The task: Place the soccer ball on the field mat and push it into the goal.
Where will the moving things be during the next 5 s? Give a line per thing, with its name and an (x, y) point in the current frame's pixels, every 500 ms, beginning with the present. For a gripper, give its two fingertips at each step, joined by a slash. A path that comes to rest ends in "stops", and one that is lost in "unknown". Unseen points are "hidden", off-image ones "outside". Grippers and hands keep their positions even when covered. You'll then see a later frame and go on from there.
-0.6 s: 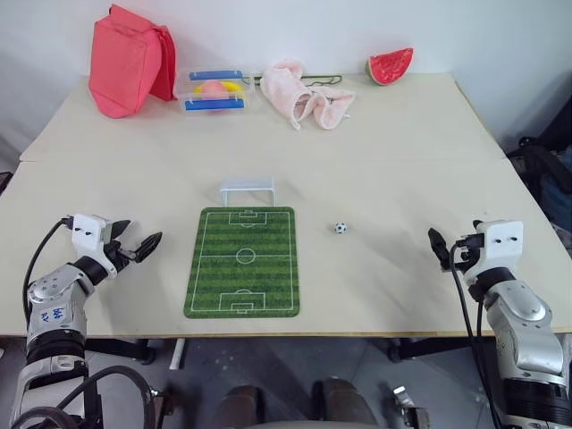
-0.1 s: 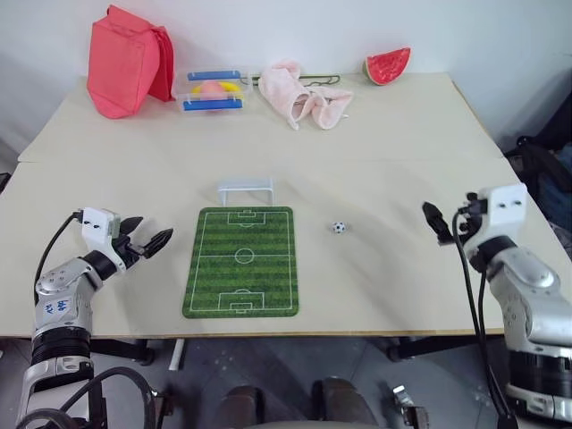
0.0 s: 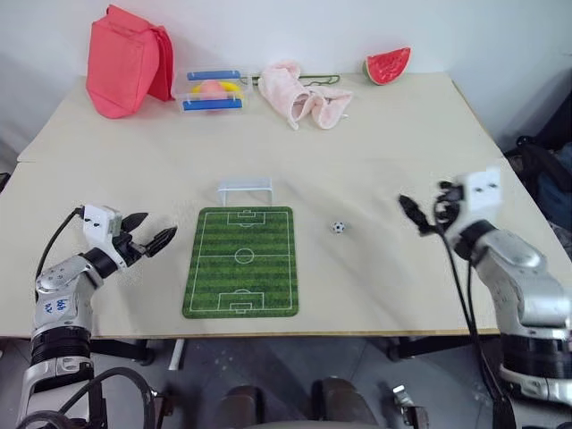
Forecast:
small soccer ball: (340, 228) (340, 229) (340, 231) (311, 244) (247, 283) (231, 299) (231, 303) (233, 300) (236, 295) hidden (240, 259)
left gripper: (148, 213)/(177, 227) (151, 218)/(178, 235) (153, 222)/(178, 243) (159, 232)/(178, 260) (164, 252)/(173, 288) (169, 262)/(175, 300) (172, 260)/(178, 298) (175, 253)/(182, 291) (178, 250)/(185, 287) (177, 252)/(183, 289) (175, 247)/(181, 285)
right gripper: (399, 196)/(441, 183) (368, 212)/(395, 201) (337, 229)/(349, 218) (299, 248)/(304, 237) (240, 288)/(243, 277) (225, 306)/(226, 291) (220, 315)/(223, 292) (216, 316)/(220, 285) (214, 308)/(217, 286) (213, 321)/(215, 315) (230, 292)/(233, 286)

